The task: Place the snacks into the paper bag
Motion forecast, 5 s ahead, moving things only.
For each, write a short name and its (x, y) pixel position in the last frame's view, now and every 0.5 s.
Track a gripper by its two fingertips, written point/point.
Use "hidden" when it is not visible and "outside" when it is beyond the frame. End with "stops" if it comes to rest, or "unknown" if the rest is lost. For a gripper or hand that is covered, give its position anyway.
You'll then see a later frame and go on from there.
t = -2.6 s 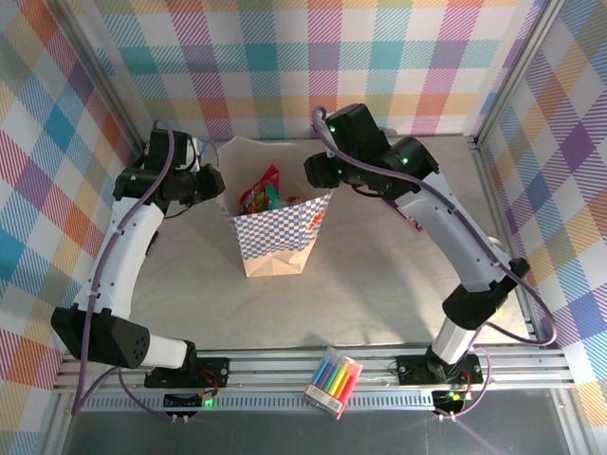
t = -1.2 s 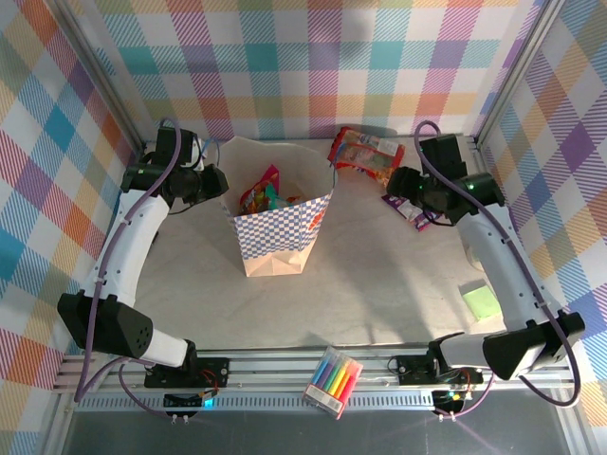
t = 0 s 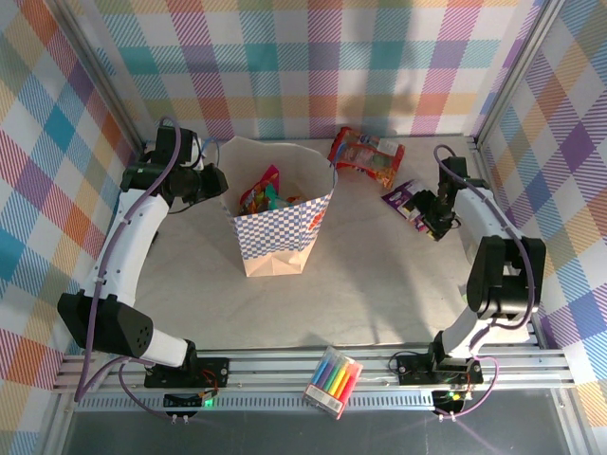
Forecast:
purple snack packet: (414, 205) (414, 205) (414, 205) (414, 204) (412, 208) (397, 220) (370, 232) (361, 237) stops
robot's right gripper: (409, 212)/(427, 231) (411, 219)/(427, 238) (412, 213)/(428, 231) (414, 215)/(425, 228) (413, 223)/(419, 229) (404, 242)/(408, 247) (369, 253)/(374, 257) (354, 260)/(363, 268) (361, 232)/(381, 242) (364, 217)/(395, 225) (359, 226)/(388, 232)

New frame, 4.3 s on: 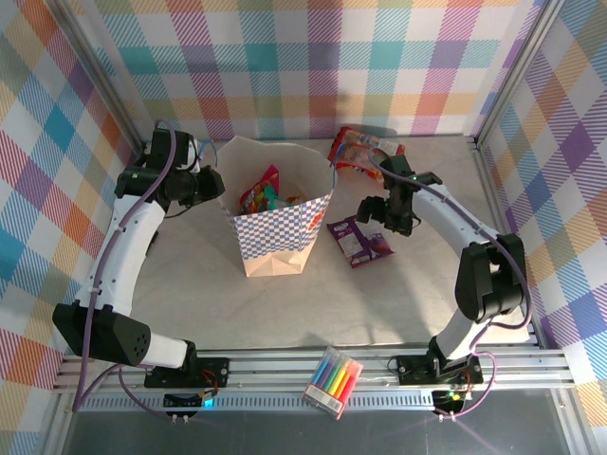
purple snack packet: (359, 239) (359, 239) (359, 239) (361, 239) (365, 238) (370, 240) (376, 238) (383, 213) (389, 190) (384, 168) (354, 148)
robot's right gripper: (365, 221)/(393, 230) (361, 222)/(391, 229) (358, 229)/(386, 235) (359, 233)/(385, 238) (365, 235)/(383, 239) (371, 236)/(380, 238) (380, 237)/(386, 238) (387, 207)/(392, 209) (394, 186)/(400, 188) (391, 167)/(397, 169) (369, 141)/(373, 143)

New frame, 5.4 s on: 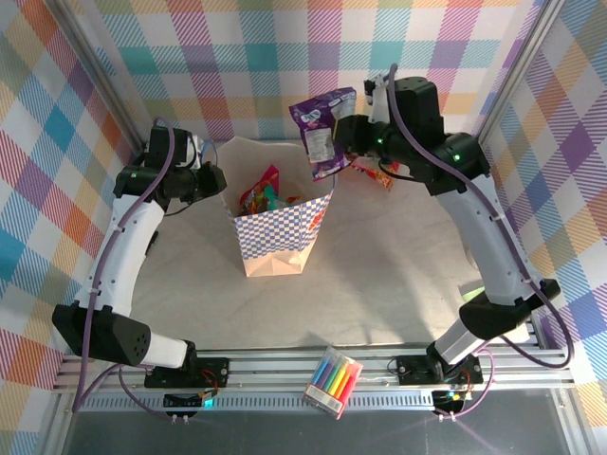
purple snack packet: (325, 133) (284, 134) (267, 154) (260, 169) (258, 179) (260, 185) (263, 190) stops
robot's right gripper: (337, 130)/(341, 130) (294, 131)/(299, 132) (277, 148)/(281, 149) (270, 163)/(274, 164) (265, 174)/(273, 176) (268, 175)/(278, 178) (274, 162)/(288, 163) (308, 160)/(331, 159) (378, 169)/(404, 174) (386, 190)/(412, 202) (379, 192)/(401, 207)

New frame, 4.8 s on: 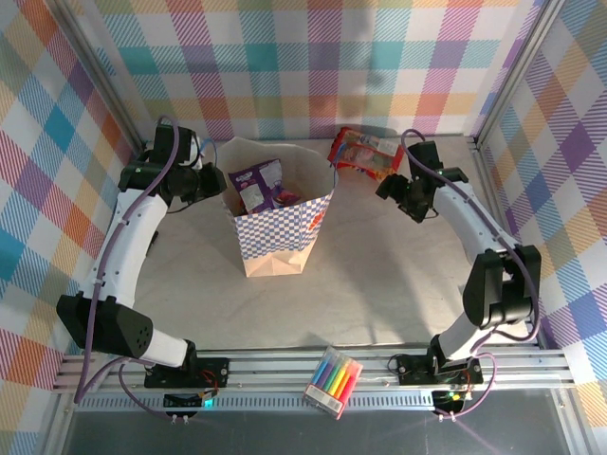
red snack packet: (366, 155) (366, 155) (366, 156) (367, 164) (368, 196) (359, 227) (359, 228) (359, 229) (364, 233) (371, 236) (368, 237)
robot's right gripper: (383, 195)/(406, 211) (373, 186)/(396, 198) (371, 180)/(393, 187) (383, 183)/(384, 183) (380, 232)/(381, 232) (343, 264)/(352, 268) (376, 231)/(400, 242) (369, 216)/(396, 223) (372, 220)/(381, 223) (386, 246)/(404, 261) (384, 238)/(407, 255)

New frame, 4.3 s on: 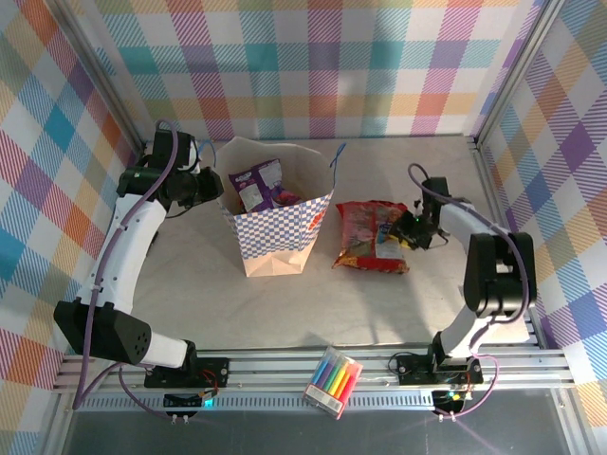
red snack packet: (372, 236) (369, 237) (367, 237) (370, 237) (383, 233) (392, 214) (396, 171) (389, 140) (365, 126) (307, 117) (276, 125)
robot's right gripper: (391, 237)/(398, 242) (389, 235)/(412, 251) (380, 241)/(401, 257) (383, 239)/(388, 243) (396, 231)/(398, 232) (403, 199)/(406, 200) (404, 157)/(406, 158) (401, 132)/(404, 132) (377, 117)/(379, 117) (308, 109)/(310, 108) (270, 112)/(272, 112)

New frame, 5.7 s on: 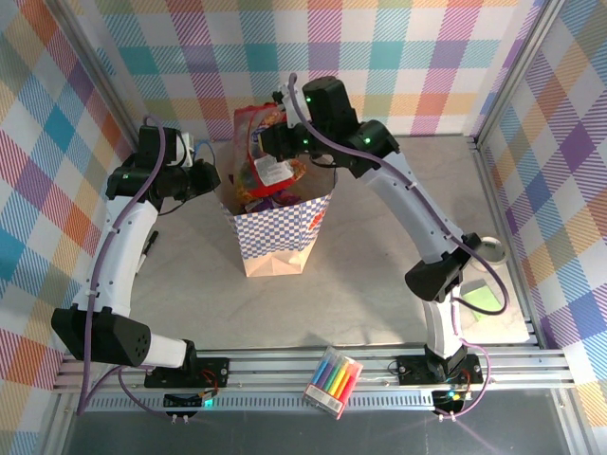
purple snack packet: (263, 191) (262, 193) (262, 193) hidden (261, 194) (261, 194) (261, 194) (261, 194) (261, 194) (264, 194) (277, 193)
red snack packet: (268, 153) (275, 175) (276, 178) (262, 179) (270, 184) (275, 187) (275, 187) (275, 187) (275, 187) (278, 187) (292, 186)
blue checkered paper bag: (275, 205) (275, 206) (275, 207) (273, 205) (274, 206) (274, 206) (273, 206) (273, 206) (273, 206) (276, 205) (291, 204)
robot's left gripper: (209, 182)/(215, 179) (209, 181)/(215, 178) (210, 182)/(217, 179) (211, 184)/(217, 181) (210, 184)/(217, 181) (211, 184)/(217, 180) (209, 179)/(218, 175) (205, 171)/(214, 166) (205, 172)/(214, 168) (215, 158)/(216, 157) (232, 168)/(233, 167)
robot's right gripper: (261, 140)/(263, 139) (270, 165)/(272, 165) (269, 172)/(271, 171) (257, 169)/(259, 169) (286, 181)/(288, 181) (291, 195)/(293, 195) (289, 193)/(297, 191) (311, 162)/(332, 159) (324, 165)/(350, 162) (321, 146)/(322, 146) (332, 154)/(333, 154)

